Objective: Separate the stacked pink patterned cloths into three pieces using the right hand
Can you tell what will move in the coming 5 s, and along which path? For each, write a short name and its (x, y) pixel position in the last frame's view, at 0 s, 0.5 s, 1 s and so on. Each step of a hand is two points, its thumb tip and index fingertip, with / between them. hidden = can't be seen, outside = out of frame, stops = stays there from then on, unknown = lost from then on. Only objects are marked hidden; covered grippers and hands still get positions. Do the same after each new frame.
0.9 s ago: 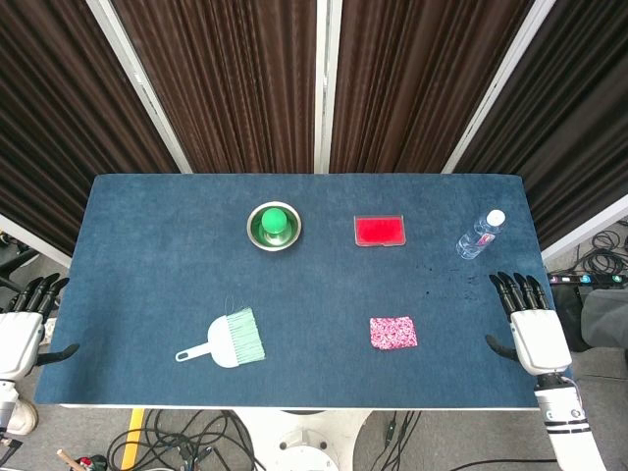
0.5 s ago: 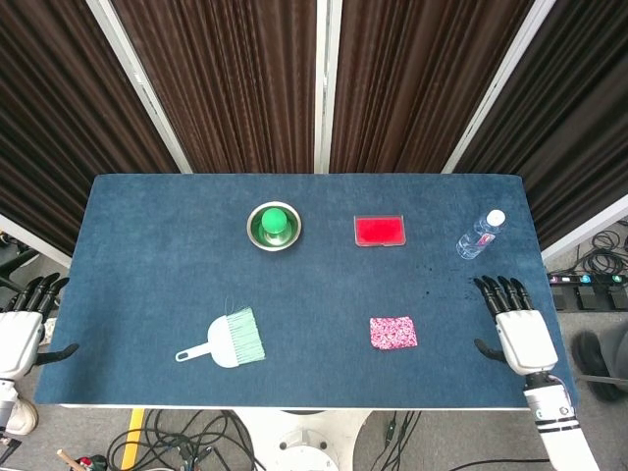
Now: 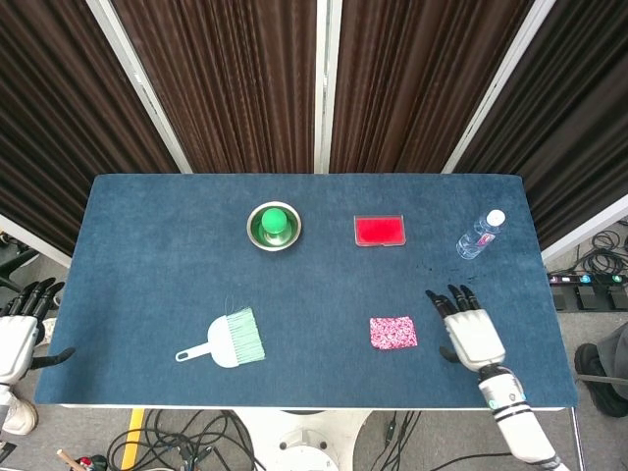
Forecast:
pink patterned cloth: (394, 333) (394, 333) (394, 333) (392, 332) (391, 330) (395, 324) (404, 290) (400, 280) stops
left robot hand: (75, 349)/(64, 284) (60, 351)/(47, 285) (56, 349)/(42, 283) (53, 350)/(39, 284) (52, 351)/(37, 285) (54, 352)/(40, 286) (51, 353)/(38, 287) (46, 355)/(32, 288) (43, 357)/(28, 290) (49, 354)/(34, 288) (51, 356)/(37, 289)
right robot hand: (441, 348)/(427, 291) (401, 350)/(384, 303) (395, 347)/(381, 308) (394, 348)/(379, 311) (392, 346)/(379, 309) (395, 339)/(384, 304) (404, 306)/(394, 273) (401, 295)/(389, 262) (400, 298)/(385, 262) (396, 308)/(378, 269) (404, 340)/(386, 302)

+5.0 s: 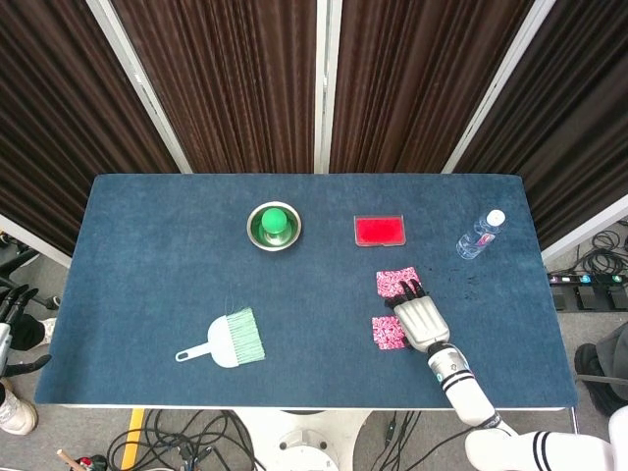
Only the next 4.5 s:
pink patterned cloth: (394, 332) (394, 332) (394, 332) (394, 333) (392, 330) (407, 322) (434, 322) (449, 322) stops
left robot hand: (51, 356)/(37, 289) (48, 357)/(35, 290) (49, 356)/(35, 289) (48, 355)/(34, 289) (48, 355)/(34, 289) (52, 354)/(39, 288) (59, 355)/(48, 288) stops
right robot hand: (404, 340)/(386, 302) (400, 345)/(382, 308) (398, 346)/(381, 311) (396, 346)/(381, 313) (395, 344)/(381, 310) (410, 338)/(397, 301) (439, 338)/(429, 302) (454, 338)/(446, 302) (451, 337)/(441, 295) (451, 336)/(440, 285)

